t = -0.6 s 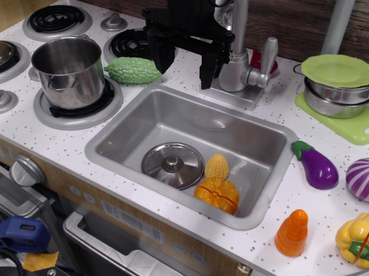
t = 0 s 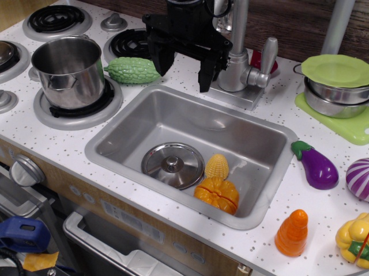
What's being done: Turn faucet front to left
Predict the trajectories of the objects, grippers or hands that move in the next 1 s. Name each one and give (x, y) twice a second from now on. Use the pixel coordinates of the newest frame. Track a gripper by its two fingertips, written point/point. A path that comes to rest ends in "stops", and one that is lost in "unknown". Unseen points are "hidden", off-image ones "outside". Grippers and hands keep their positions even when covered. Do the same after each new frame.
black gripper: (162, 76)/(204, 92) (173, 59)/(214, 76) (173, 43)/(209, 59)

